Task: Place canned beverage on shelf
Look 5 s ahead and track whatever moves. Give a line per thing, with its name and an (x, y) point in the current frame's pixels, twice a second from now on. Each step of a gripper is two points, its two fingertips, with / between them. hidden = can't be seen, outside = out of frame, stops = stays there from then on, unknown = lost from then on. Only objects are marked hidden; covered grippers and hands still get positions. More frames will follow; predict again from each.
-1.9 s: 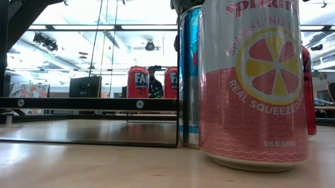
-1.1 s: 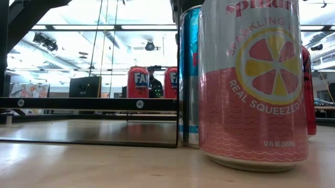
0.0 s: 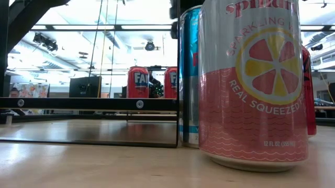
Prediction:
light green Sanzo can: hidden (169, 58) (164, 61) (155, 69) (136, 70) (133, 79) (133, 80) (131, 81) stops
robot's left gripper: (193, 55)/(199, 43) (172, 50)/(175, 44) (166, 52)/(169, 47) (158, 59)/(160, 55) (135, 64)/(140, 58) (133, 73)/(138, 66) (132, 75)/(138, 67) (131, 75)/(137, 66) (125, 76)/(131, 67) (125, 75)/(132, 68) (127, 59)/(133, 52)
robot's right gripper: outside outside outside/(261, 4) outside/(264, 4) outside/(262, 1) stops

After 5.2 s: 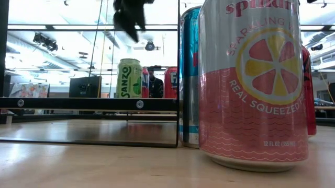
red Coca-Cola can: (292, 91) (292, 91) (292, 91) (292, 91) (293, 90) (296, 88) (300, 88) (300, 88) (300, 88) hidden hidden
robot's left gripper: (138, 43)/(145, 32) (164, 43)/(175, 16) (190, 23)/outside (184, 24)/outside (182, 23)/outside (181, 25)/(189, 2) (180, 26)/(189, 2) (182, 28)/(193, 6) (207, 18)/outside (234, 28)/outside (228, 37)/(224, 17)
robot's right gripper: outside/(261, 1) outside outside outside/(252, 10) (267, 18)/(250, 35) (278, 20)/(258, 40) outside/(283, 25) outside/(310, 68) outside/(307, 96) (306, 109)/(282, 114) (267, 105)/(261, 114)

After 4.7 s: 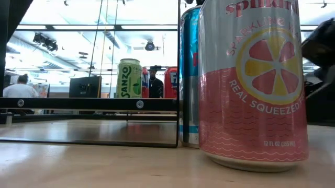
robot's left gripper: (233, 29)/(235, 4) (228, 35)/(220, 10) (232, 48)/(225, 26) (243, 45)/(238, 23) (253, 32)/(243, 3) (273, 8)/outside (271, 6)/outside (265, 15)/outside (249, 37)/(250, 15) (247, 38)/(253, 17) (214, 36)/(217, 18)
robot's right gripper: (284, 109)/(268, 114) (259, 107)/(255, 114) (260, 116)/(251, 114) (268, 99)/(248, 100) (264, 48)/(240, 62) (273, 23)/(238, 47) (266, 25)/(235, 46) (260, 34)/(232, 54) (270, 58)/(252, 66) (280, 64)/(259, 75) (280, 65)/(259, 75)

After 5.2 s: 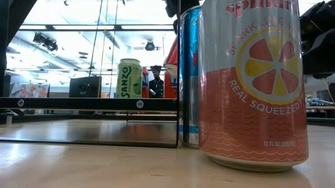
red Coca-Cola can: (181, 54) (176, 60) (173, 65) (172, 69) (171, 75) (169, 80) stops
robot's left gripper: (202, 45)/(202, 29) (187, 68)/(187, 58) (186, 58)/(187, 48) (177, 63)/(180, 54) (176, 73)/(180, 66) (173, 76)/(178, 70) (174, 75)/(180, 67) (178, 65)/(184, 59) (166, 48)/(170, 45) (137, 42)/(144, 38) (117, 49)/(125, 53)
robot's right gripper: (279, 64)/(258, 74) (284, 64)/(260, 76) (283, 65)/(260, 76) (282, 61)/(259, 73) (281, 60)/(258, 72) (281, 60)/(258, 72) (281, 59)/(258, 71) (281, 59)/(258, 71) (280, 59)/(258, 72) (276, 57)/(256, 71) (273, 55)/(256, 71)

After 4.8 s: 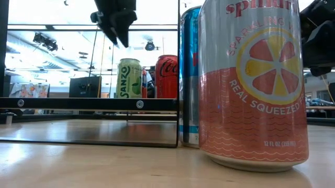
robot's left gripper: (117, 44)/(128, 47) (112, 52)/(120, 55) (113, 59)/(115, 61) (117, 38)/(115, 34) (121, 37)/(118, 35) (125, 33)/(122, 31) (125, 32)/(122, 31) (125, 32)/(122, 31) (126, 31)/(122, 26) (123, 19)/(111, 1) (111, 17)/outside
robot's right gripper: (274, 56)/(256, 72) (267, 53)/(251, 65) (230, 39)/(229, 44) (239, 62)/(238, 65) (248, 64)/(247, 67) (255, 69)/(253, 71) (262, 79)/(260, 80) (273, 96)/(270, 97) (262, 94)/(258, 96) (231, 51)/(227, 62) (201, 33)/(194, 46)

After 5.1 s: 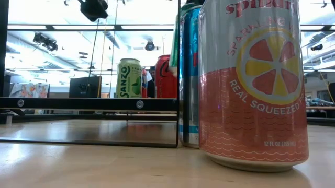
green Sprite can: (189, 42) (171, 50) (145, 42) (156, 53) (164, 60) (163, 64) (161, 66) (162, 69) (161, 72) stops
robot's left gripper: (107, 17)/outside (93, 23)/outside (81, 18)/outside (83, 19)/outside (90, 17)/outside (90, 17)/outside (99, 13)/outside outside (109, 4)/outside outside (134, 28)/(127, 9)
robot's right gripper: (196, 33)/(189, 47) (178, 40)/(172, 55) (146, 29)/(145, 47) (162, 44)/(158, 57) (170, 56)/(165, 64) (167, 55)/(163, 65) (164, 56)/(160, 63) (164, 55)/(161, 64) (163, 45)/(159, 50) (154, 1)/(150, 12) (178, 11)/(177, 19)

